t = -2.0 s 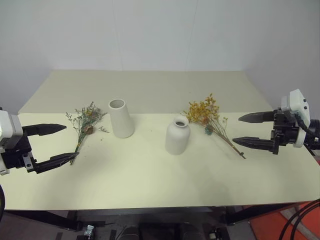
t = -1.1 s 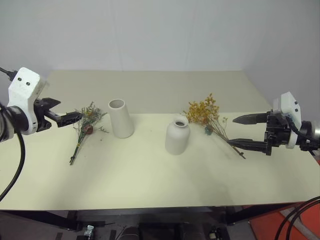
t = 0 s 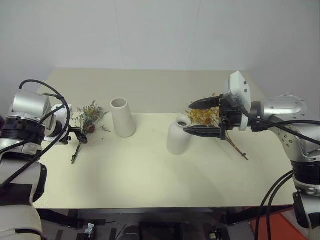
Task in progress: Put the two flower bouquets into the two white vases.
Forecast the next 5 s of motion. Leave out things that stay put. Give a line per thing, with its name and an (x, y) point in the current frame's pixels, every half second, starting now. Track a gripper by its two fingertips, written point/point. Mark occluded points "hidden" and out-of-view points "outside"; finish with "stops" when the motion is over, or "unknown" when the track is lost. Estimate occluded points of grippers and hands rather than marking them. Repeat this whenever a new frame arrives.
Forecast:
green bouquet with pine cone: (86, 127) (86, 127) (87, 127) (86, 91) (84, 54) (91, 23) (104, 26) (106, 38) (106, 50) (113, 69) (116, 82)
left gripper: (71, 138)/(86, 142) (75, 142)/(90, 143) (81, 140)/(84, 141) (82, 111)/(86, 112) (84, 82)/(87, 83) (97, 49)/(99, 52) (111, 56)/(114, 58) (114, 69)/(117, 71) (111, 77)/(115, 80) (109, 86)/(117, 91) (104, 93)/(120, 104)
right gripper: (189, 107)/(183, 130) (189, 107)/(184, 130) (190, 108)/(185, 131) (185, 103)/(180, 125) (181, 99)/(174, 119) (169, 91)/(161, 108) (153, 94)/(144, 109) (154, 96)/(145, 110) (154, 96)/(146, 111) (154, 96)/(146, 111) (156, 98)/(148, 112)

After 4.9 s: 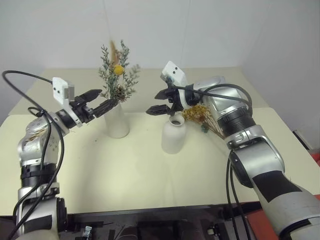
green bouquet with pine cone: (118, 82) (110, 84) (107, 84) stops
yellow flower bouquet: (211, 121) (211, 121) (211, 121) (211, 121) (209, 120) (207, 119) (205, 114) (204, 93) (211, 43) (204, 26) (189, 39)
left gripper: (102, 91)/(118, 101) (111, 102)/(124, 118) (142, 102)/(154, 118) (157, 104)/(167, 120) (160, 107)/(169, 122) (161, 109)/(169, 125) (160, 110)/(168, 127) (159, 109)/(167, 126) (158, 108)/(165, 124) (155, 108)/(161, 125) (155, 109)/(160, 126)
right gripper: (154, 97)/(146, 112) (164, 98)/(156, 112) (199, 92)/(188, 106) (229, 102)/(215, 118) (229, 114)/(218, 129) (224, 125)/(215, 139) (216, 135)/(214, 140) (216, 117)/(214, 120) (205, 78)/(203, 80) (185, 70)/(184, 71) (172, 82)/(170, 84)

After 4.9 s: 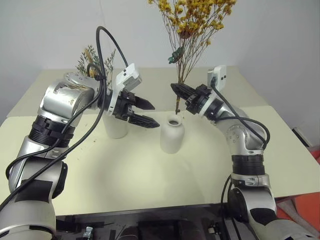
yellow flower bouquet: (189, 40) (189, 33) (190, 40) (186, 50) (177, 67) (173, 85) (173, 92) stops
left gripper: (155, 109)/(160, 125) (155, 109)/(160, 127) (156, 109)/(160, 127) (156, 109)/(160, 127) (156, 109)/(160, 127) (156, 109)/(160, 127) (148, 110)/(153, 128) (127, 110)/(134, 129) (96, 116)/(109, 135) (77, 118)/(94, 137) (77, 115)/(94, 134)
right gripper: (172, 83)/(170, 85) (171, 77)/(170, 79) (171, 84)/(169, 86) (168, 94)/(167, 96) (168, 102)/(163, 104) (173, 103)/(163, 110) (191, 106)/(178, 118) (214, 113)/(203, 127) (223, 117)/(213, 133) (229, 122)/(220, 138) (229, 125)/(220, 142)

